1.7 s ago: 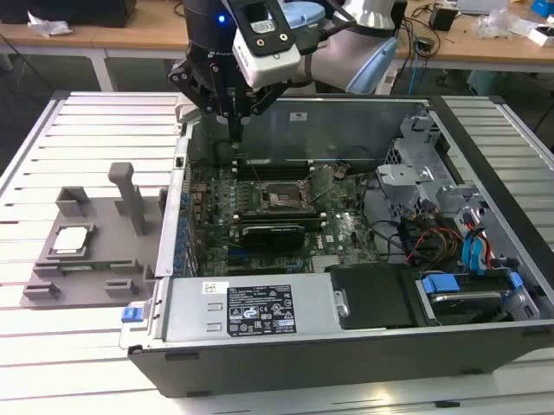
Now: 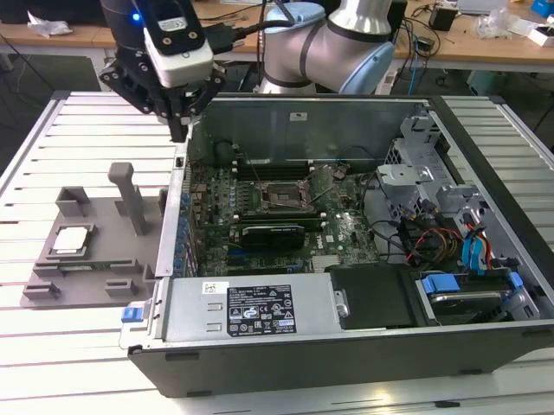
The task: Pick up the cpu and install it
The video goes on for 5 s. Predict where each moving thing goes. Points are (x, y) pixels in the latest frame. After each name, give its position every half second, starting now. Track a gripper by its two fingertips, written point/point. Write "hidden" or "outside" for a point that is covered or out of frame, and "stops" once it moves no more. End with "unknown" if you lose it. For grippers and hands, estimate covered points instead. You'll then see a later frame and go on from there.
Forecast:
gripper: (189, 142)/(188, 142) (163, 143)/(162, 143) (146, 143)/(146, 143) (126, 144)/(126, 144) (107, 144)/(107, 144) (87, 145)/(87, 145) (72, 145)/(71, 145) (58, 146)/(57, 146) (44, 146)/(44, 146) (28, 147)/(27, 147) (18, 147)/(18, 147)

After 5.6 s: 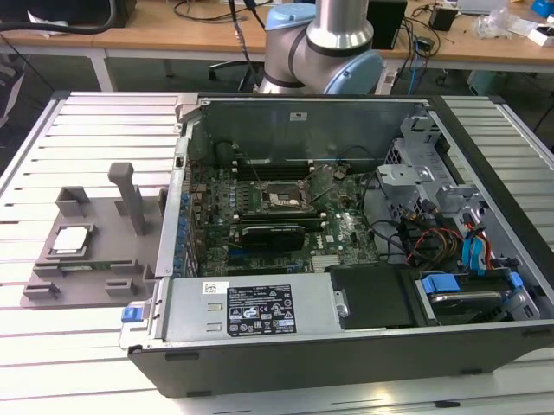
gripper: (12, 147)/(12, 147) (12, 147)/(12, 147) (12, 147)/(12, 147) (12, 147)/(12, 147) (17, 147)/(7, 147) (30, 146)/outside (30, 146)/outside (31, 149)/outside (32, 151)/outside stops

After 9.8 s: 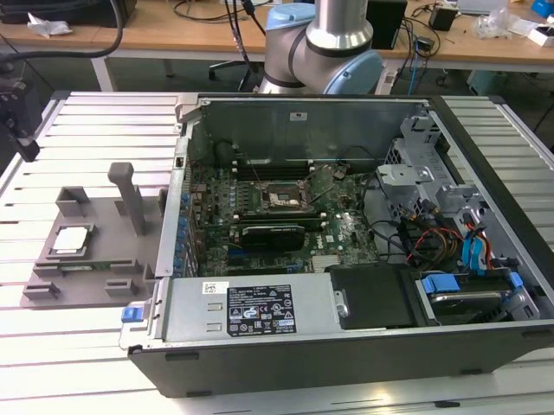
gripper: (38, 162)/(2, 161) (39, 163)/(3, 162) (39, 163)/(3, 163) (40, 164)/(4, 163) (41, 165)/(5, 164) (41, 166)/(5, 165) (41, 167)/(6, 166) (42, 168)/(6, 167) stops

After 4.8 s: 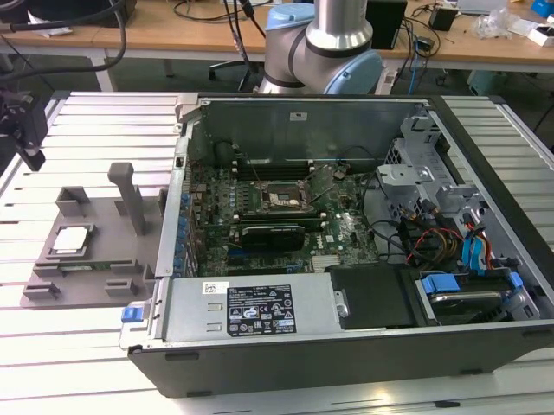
gripper: (44, 171)/(9, 170) (44, 172)/(9, 171) (45, 174)/(10, 173) (46, 178)/(11, 177) (50, 179)/(14, 179) (50, 179)/(15, 179) (52, 179)/(11, 179) (53, 180)/(12, 180) (55, 183)/(14, 183) (58, 186)/(18, 186) (63, 192)/(24, 192)

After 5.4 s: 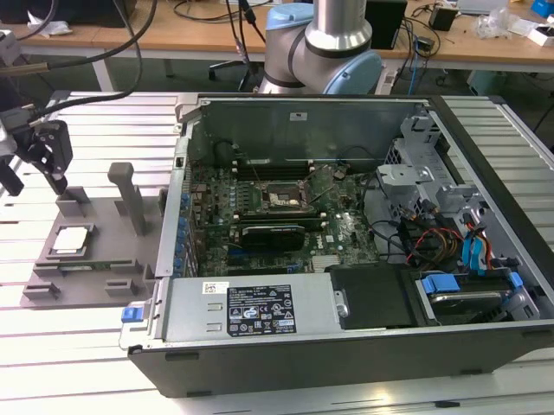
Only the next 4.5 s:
gripper: (66, 194)/(26, 195) (67, 195)/(28, 197) (68, 197)/(29, 199) (69, 199)/(30, 200) (70, 201)/(32, 202) (74, 206)/(36, 208) (77, 211)/(39, 212) (79, 214)/(42, 215) stops

